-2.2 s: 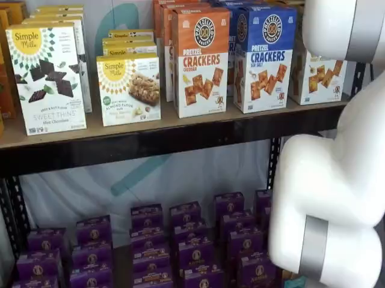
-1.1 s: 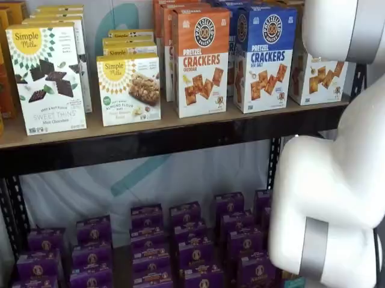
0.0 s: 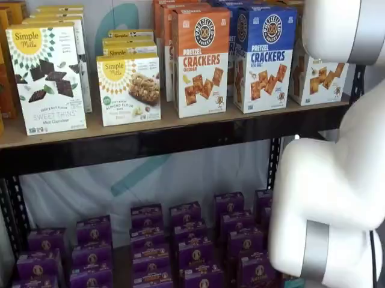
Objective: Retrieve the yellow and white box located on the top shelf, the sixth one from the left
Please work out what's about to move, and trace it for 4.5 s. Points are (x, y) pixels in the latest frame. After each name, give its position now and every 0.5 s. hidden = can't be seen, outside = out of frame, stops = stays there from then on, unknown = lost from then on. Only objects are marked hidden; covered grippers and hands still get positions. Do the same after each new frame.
yellow and white cracker box: (322, 54) (322, 54) (322, 54) (323, 54) (324, 54) (325, 55) (327, 53) (335, 56) (340, 63) (343, 72)

